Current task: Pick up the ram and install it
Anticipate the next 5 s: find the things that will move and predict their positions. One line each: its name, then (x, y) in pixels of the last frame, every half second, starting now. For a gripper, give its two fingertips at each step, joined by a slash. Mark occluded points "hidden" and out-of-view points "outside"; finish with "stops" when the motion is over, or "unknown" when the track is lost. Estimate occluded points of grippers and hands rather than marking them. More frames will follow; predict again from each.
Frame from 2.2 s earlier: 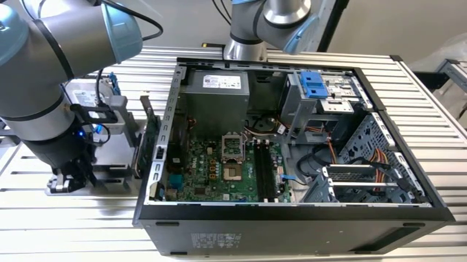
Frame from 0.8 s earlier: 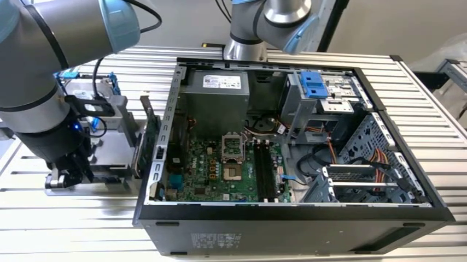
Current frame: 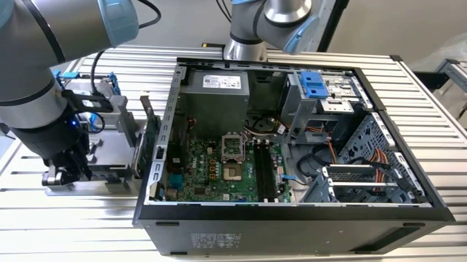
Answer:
RAM stick: (85, 176) (84, 175) (83, 174) (83, 173) (82, 172) (81, 171) (81, 170) (80, 169) (79, 168) stops
black robot gripper: (90, 177)/(90, 173) (89, 176)/(89, 172) (88, 175)/(88, 171) (87, 174)/(87, 170) (86, 173)/(86, 169) (86, 172)/(86, 168) (85, 171)/(85, 167) (84, 170)/(84, 166) (83, 169)/(83, 165) stops

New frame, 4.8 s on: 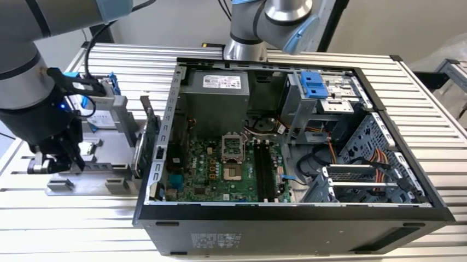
RAM stick: (77, 167) (76, 165) (75, 164) (74, 162) (72, 160) (70, 158) (68, 156) (66, 154) (64, 152) (63, 150) (61, 148)
black robot gripper: (82, 167)/(82, 164) (81, 166)/(81, 162) (80, 164)/(80, 161) (79, 163)/(79, 159) (77, 161)/(77, 157) (76, 159)/(76, 155) (74, 157)/(74, 154) (73, 155)/(73, 151) (71, 153)/(71, 149) (70, 151)/(70, 147) (68, 149)/(68, 145)

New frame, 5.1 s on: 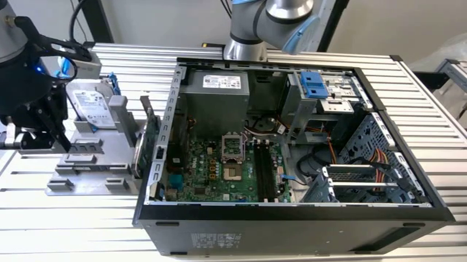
RAM stick: (61, 148) (59, 146) (57, 144) (55, 143) (54, 141) (52, 139) (50, 138) (49, 136) (47, 135) (45, 133) (44, 131)
black robot gripper: (68, 148)/(68, 145) (66, 147)/(66, 143) (65, 145)/(65, 142) (63, 143)/(63, 140) (62, 142)/(62, 138) (61, 140)/(61, 136) (59, 138)/(59, 135) (58, 137)/(58, 133) (57, 135)/(57, 131) (55, 133)/(55, 130) (54, 131)/(54, 128)

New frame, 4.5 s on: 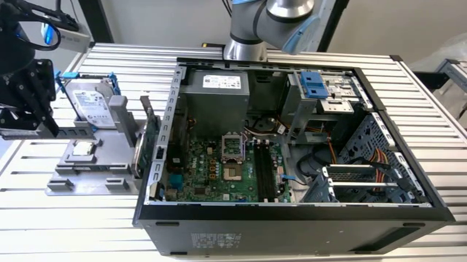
RAM stick: (45, 133) (44, 131) (42, 129) (41, 127) (39, 126) (38, 125) (37, 123) (36, 122) (37, 122) stops
black robot gripper: (55, 133)/(55, 130) (54, 131)/(54, 128) (53, 130)/(53, 126) (51, 128)/(51, 124) (50, 127)/(50, 123) (49, 125)/(49, 122) (47, 124)/(47, 120) (47, 123)/(47, 119) (49, 123)/(49, 119) (52, 123)/(52, 119) (54, 123)/(54, 119)

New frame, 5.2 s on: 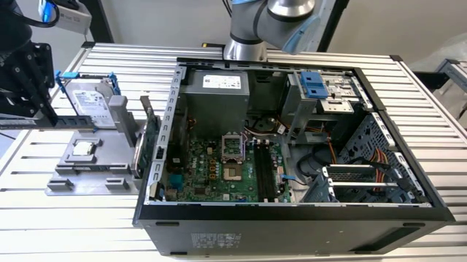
RAM stick: (41, 122) (44, 122) (47, 122) (52, 122) (57, 122) (62, 122) (67, 122) (72, 122) (78, 123) (83, 123) (89, 123)
black robot gripper: (54, 123)/(54, 119) (57, 123)/(57, 119) (60, 123)/(60, 119) (64, 123)/(64, 119) (69, 123)/(69, 119) (74, 123)/(74, 119) (79, 123)/(79, 119) (84, 123)/(84, 119) (89, 123)/(89, 119) (95, 123)/(95, 119) (100, 123)/(100, 119)

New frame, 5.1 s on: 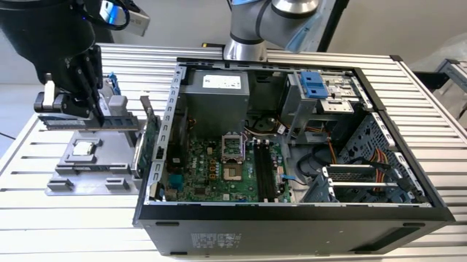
RAM stick: (90, 123) (95, 123) (101, 123) (107, 123) (112, 123) (118, 124) (123, 124) (129, 124) (134, 124) (139, 124) (145, 124)
black robot gripper: (101, 123)/(101, 119) (106, 123)/(106, 119) (111, 123)/(111, 119) (117, 123)/(117, 119) (123, 123)/(123, 119) (129, 123)/(129, 119) (135, 123)/(135, 119) (140, 123)/(140, 119) (145, 123)/(145, 119) (150, 123)/(150, 119) (155, 123)/(155, 119)

